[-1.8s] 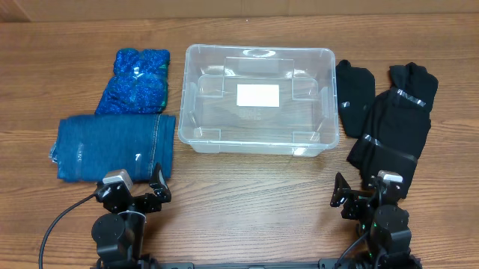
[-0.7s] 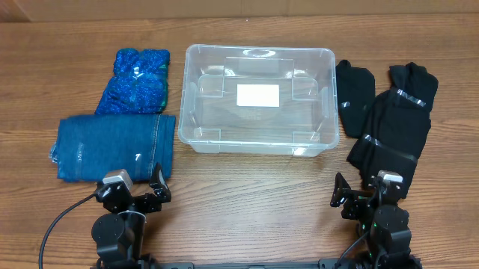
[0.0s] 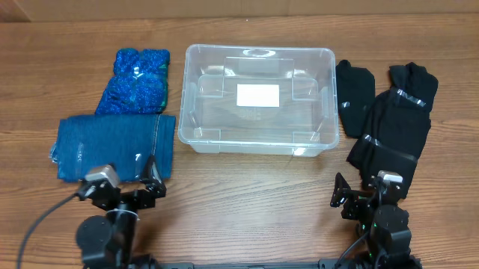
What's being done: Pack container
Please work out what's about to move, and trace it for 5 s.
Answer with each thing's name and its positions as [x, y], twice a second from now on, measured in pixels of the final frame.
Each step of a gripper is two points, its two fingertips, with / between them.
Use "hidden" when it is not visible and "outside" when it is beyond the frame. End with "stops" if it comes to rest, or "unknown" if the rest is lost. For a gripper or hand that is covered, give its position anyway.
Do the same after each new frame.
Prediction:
folded blue jeans: [115, 147] [115, 147] [115, 147] [169, 132] [224, 116] [278, 101] [269, 105] stops
blue sequin garment: [135, 85] [135, 85] [135, 85] [135, 85] [135, 85] [135, 85] [135, 85] [159, 64] [183, 42] [283, 90] [240, 98]
left gripper: [152, 156]/[112, 164] [91, 97]/[103, 123] [66, 131]/[72, 147] [130, 106]/[130, 124] [194, 81]/[189, 101] [258, 56]/[247, 78] [93, 43]/[105, 66] [132, 33]/[138, 53] [171, 24]/[171, 40] [290, 66]/[283, 87] [244, 79]/[225, 97]

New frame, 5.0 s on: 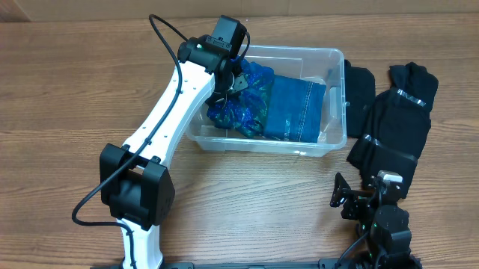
large folded black garment: [391, 142] [391, 142] [391, 142] [391, 142] [391, 142] [388, 139] [334, 98] [301, 79] [301, 89] [302, 99] [302, 101]
narrow folded black garment: [357, 98] [357, 98] [357, 98] [357, 98] [357, 98] [357, 98] [357, 98] [357, 99] [357, 101] [358, 103] [315, 100]
left gripper: [244, 79]/[225, 97] [148, 52]/[152, 76] [108, 41]/[122, 67] stops
right gripper: [338, 173]/[374, 178] [338, 173]/[374, 178] [346, 156]/[375, 152] [359, 127]/[377, 109] [400, 136]/[402, 105] [419, 149]/[417, 128] [358, 106]/[360, 94] [332, 88]/[334, 75] [348, 96]/[349, 82] [363, 103]/[364, 90] [322, 95]/[326, 79]

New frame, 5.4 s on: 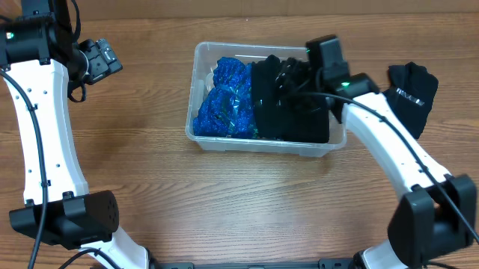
small taped black garment: [410, 99] [406, 99] [374, 99] [299, 97] [255, 96] [255, 98] stops
left gripper: [106, 41]/[120, 67] [106, 41]/[120, 67] [106, 41]/[120, 67] [106, 41]/[120, 67] [106, 41]/[120, 67] [106, 41]/[120, 67] [106, 41]/[120, 67] [106, 41]/[120, 67] [106, 41]/[120, 67] [133, 82]/[97, 81] [161, 159]/[124, 161]
right gripper: [278, 85]/[284, 67] [361, 100]/[363, 85] [382, 103]/[383, 89] [313, 87]/[316, 72] [283, 90]/[295, 76] [314, 121]/[343, 114] [345, 152]/[391, 151] [326, 172]/[363, 171] stops

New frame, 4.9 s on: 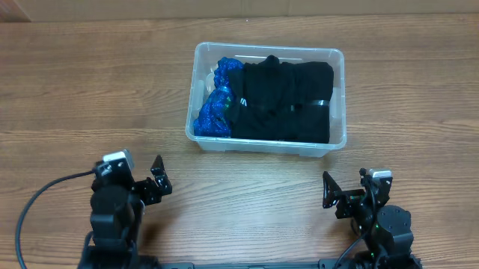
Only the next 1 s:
left gripper: [159, 155]/[122, 157] [166, 167]/[130, 171] [168, 170]/[132, 175]

